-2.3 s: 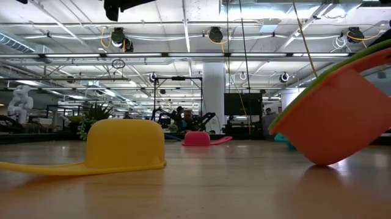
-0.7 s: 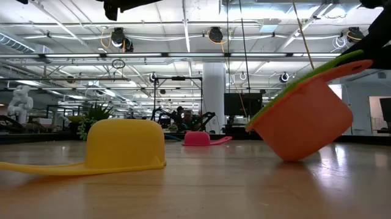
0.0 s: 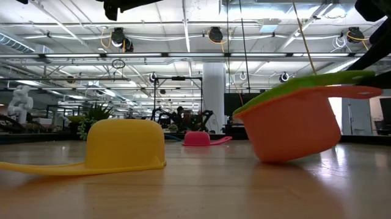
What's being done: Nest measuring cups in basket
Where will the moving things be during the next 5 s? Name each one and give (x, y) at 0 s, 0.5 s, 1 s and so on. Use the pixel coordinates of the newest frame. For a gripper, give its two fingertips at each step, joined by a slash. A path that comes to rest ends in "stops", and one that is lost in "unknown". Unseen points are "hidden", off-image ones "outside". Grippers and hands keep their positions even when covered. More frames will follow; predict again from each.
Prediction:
orange measuring cup: (298, 122) (301, 127) (304, 129) (306, 130) stops
green measuring cup: (297, 109) (302, 113) (305, 114) (306, 119) (308, 123) stops
robot's right gripper: (350, 87)/(343, 77) (368, 102)/(348, 82) outside/(359, 75) outside/(374, 91) outside/(365, 49) (385, 8)/(353, 23) outside/(345, 12) outside/(342, 7) outside/(342, 7) outside/(343, 6) outside/(340, 8)

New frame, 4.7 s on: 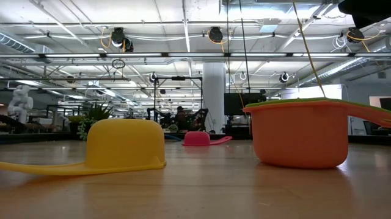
navy measuring cup: hidden (16, 125) (77, 63) (118, 54) (156, 45) (176, 63) (180, 59) (181, 57) (181, 57) (184, 51) (199, 32)
robot's left gripper: outside outside (86, 50)/(86, 49) (121, 44)/(122, 42) (167, 24)/(168, 19) (177, 52)/(179, 47) (183, 44)/(184, 39) (183, 43)/(184, 39) (183, 43)/(184, 39) (191, 42)/(193, 29) (189, 6)/outside
robot's right gripper: outside/(343, 6) outside outside outside (258, 9)/outside outside (233, 8)/outside (231, 20)/(230, 9) (226, 21)/(226, 20) (229, 19)/(229, 18) outside

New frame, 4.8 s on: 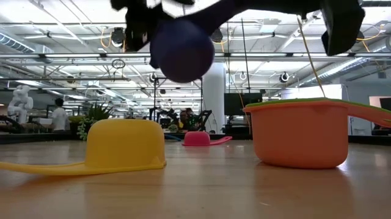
navy measuring cup: (189, 41) (215, 18) (231, 5) hidden hidden (292, 35) (295, 44) (299, 58) (299, 69) (299, 79) (298, 89)
robot's left gripper: (191, 27)/(194, 2) outside outside outside stops
robot's right gripper: (238, 3)/(238, 3) outside outside outside outside outside outside (353, 18)/(353, 18) (342, 41)/(341, 40) (344, 45)/(339, 38) (363, 69)/(343, 53)

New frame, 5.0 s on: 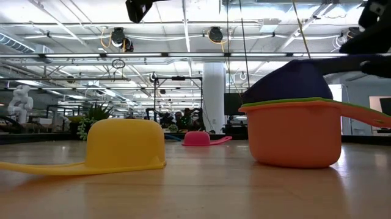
navy measuring cup: (298, 89) (299, 95) (301, 106) (304, 117) stops
robot's left gripper: outside outside outside outside outside outside outside outside outside (12, 34)/outside outside
robot's right gripper: (363, 69)/(343, 53) (378, 75)/(351, 64) (385, 97)/(355, 84) (362, 74)/(341, 65) (336, 112)/(321, 105) (353, 115)/(333, 108) (336, 82)/(319, 76) (344, 25)/(326, 28) (345, 20)/(327, 27) stops

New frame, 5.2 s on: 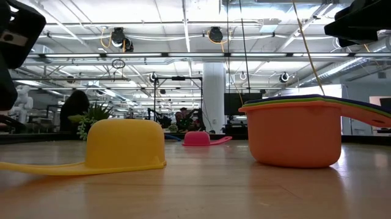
yellow measuring cup: (112, 149) (112, 149) (102, 148) (133, 97) (167, 17) hidden hidden hidden hidden hidden hidden
robot's left gripper: (9, 103)/outside (32, 150)/outside (11, 181)/outside (55, 103)/(53, 104) outside outside outside outside outside outside outside
robot's right gripper: (346, 22)/(328, 29) (346, 25)/(328, 32) (346, 25)/(328, 32) (347, 32)/(328, 38) outside outside outside outside outside outside outside

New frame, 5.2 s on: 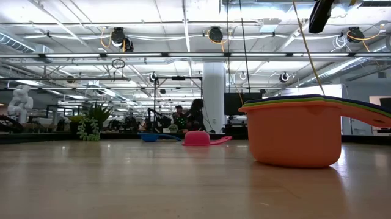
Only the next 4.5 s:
yellow measuring cup: hidden hidden hidden (335, 0) (345, 0) hidden hidden hidden (389, 2) (356, 16)
robot's right gripper: outside outside outside outside outside outside outside outside (376, 11)/(375, 12) (296, 25)/(296, 25)

